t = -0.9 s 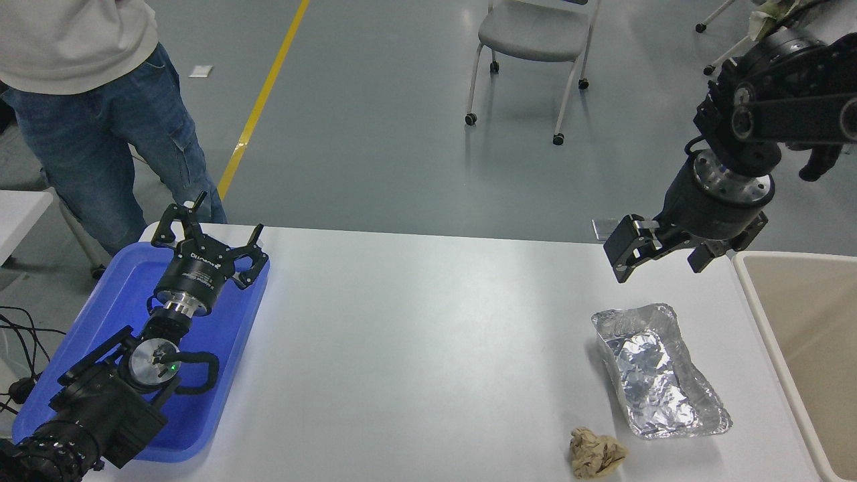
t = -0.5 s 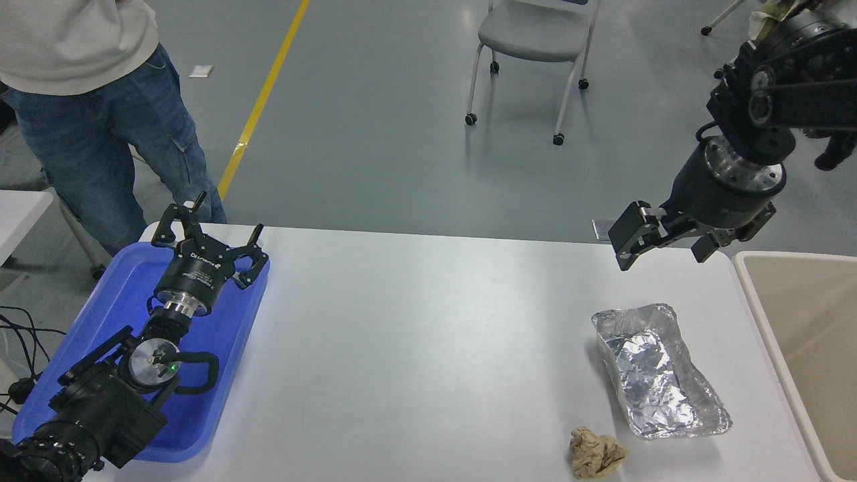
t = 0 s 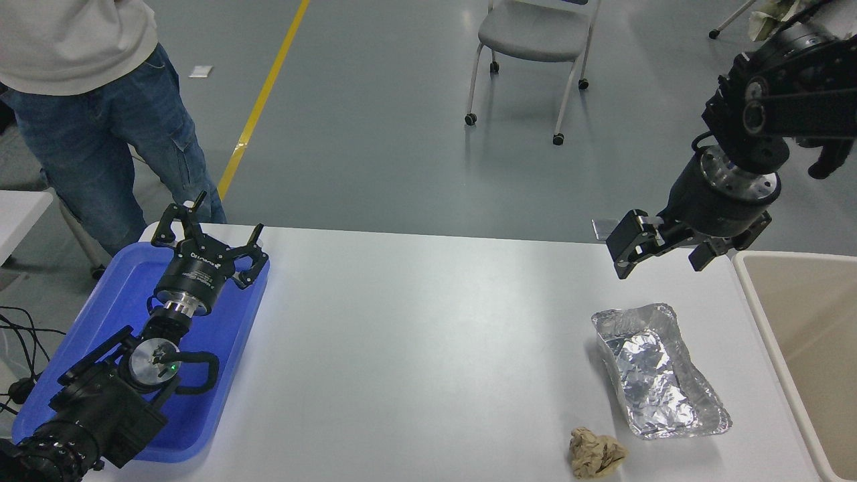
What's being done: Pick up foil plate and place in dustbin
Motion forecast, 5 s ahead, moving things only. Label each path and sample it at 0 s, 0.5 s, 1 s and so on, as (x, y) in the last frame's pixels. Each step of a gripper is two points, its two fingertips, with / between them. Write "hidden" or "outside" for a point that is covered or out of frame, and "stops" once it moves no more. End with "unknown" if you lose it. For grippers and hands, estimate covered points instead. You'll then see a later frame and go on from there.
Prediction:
silver foil tray: (657, 371) (657, 371) (657, 371) (657, 371) (657, 371) (657, 371) (657, 371) (656, 373) (652, 377) (659, 346) (689, 244)
robot's right gripper: (628, 272)/(697, 265) (632, 274)/(702, 267) (647, 295)/(718, 291) (680, 333)/(747, 328) (681, 349)/(737, 334) (665, 371)/(718, 359) (667, 372)/(713, 364) (683, 372)/(683, 372) (689, 392)/(689, 392) (699, 377)/(699, 377) (721, 274)/(721, 274)

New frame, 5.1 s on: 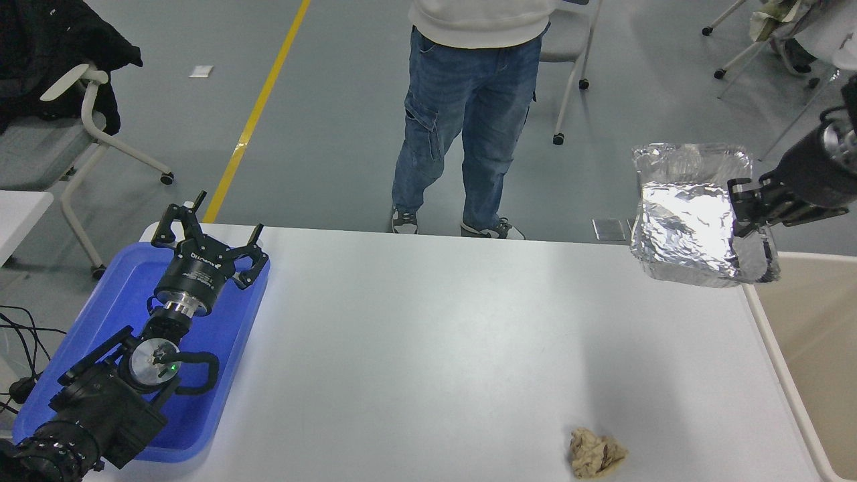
silver foil tray: (698, 214) (755, 165) (822, 186) (854, 320) hidden (851, 348) (849, 353) (844, 383) hidden hidden hidden
robot's right gripper: (733, 248)/(733, 248) (798, 183)/(798, 183) outside outside outside outside outside outside outside outside (830, 359)/outside

